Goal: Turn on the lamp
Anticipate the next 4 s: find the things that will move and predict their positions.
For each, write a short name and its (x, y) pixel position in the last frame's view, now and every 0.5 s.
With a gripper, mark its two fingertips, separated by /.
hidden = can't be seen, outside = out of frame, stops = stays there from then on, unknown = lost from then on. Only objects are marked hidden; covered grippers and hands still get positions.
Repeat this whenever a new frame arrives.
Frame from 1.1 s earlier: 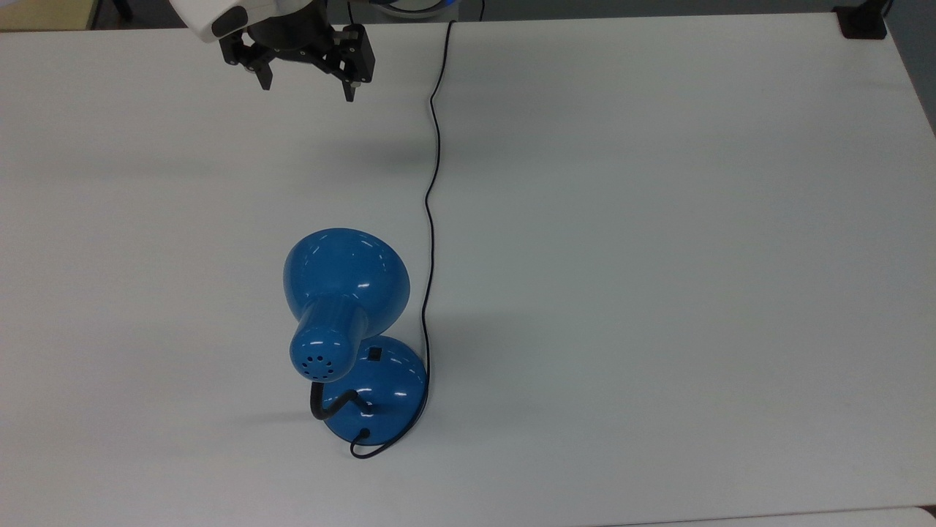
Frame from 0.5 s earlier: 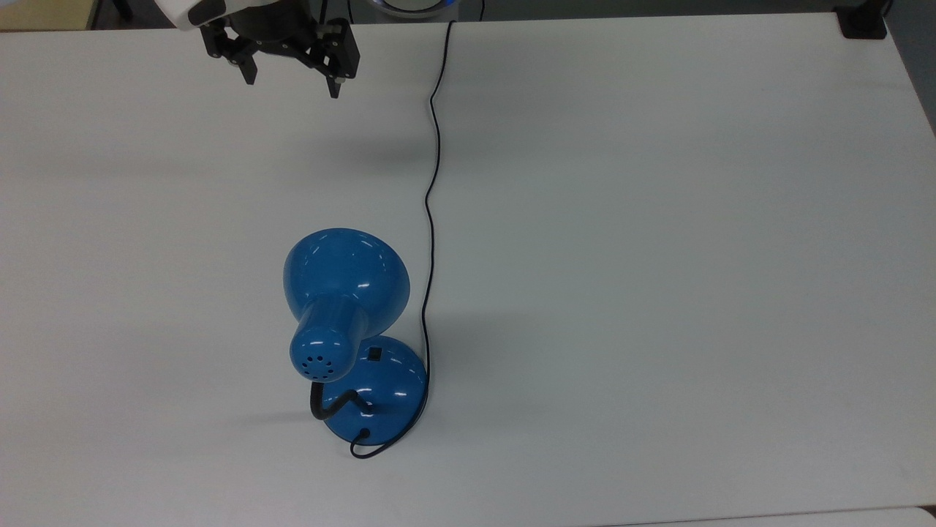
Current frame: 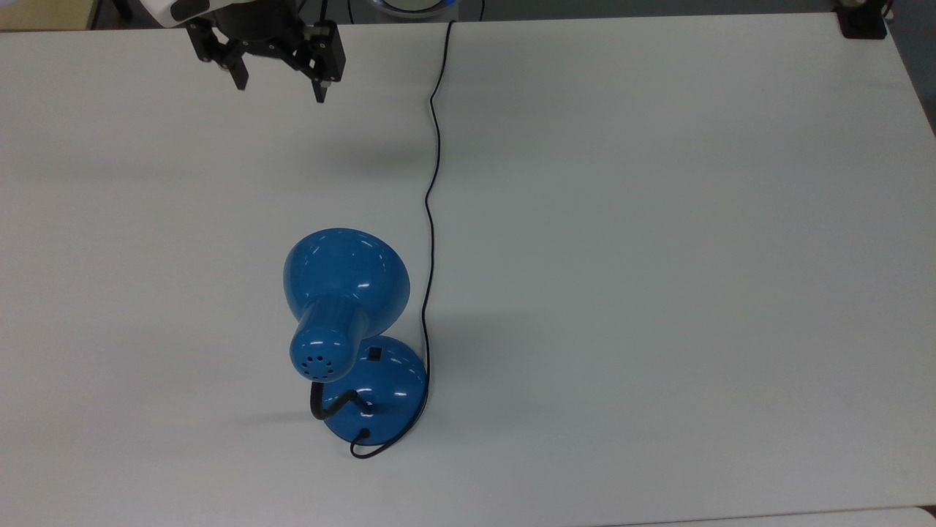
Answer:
gripper: (249, 87)/(319, 97) (295, 163)/(303, 163) (324, 265)/(325, 265) (351, 326)/(352, 326) (359, 347)/(360, 347) (371, 356)/(371, 356) (376, 365)/(377, 365) (374, 334)/(375, 334) (327, 158)/(349, 160)

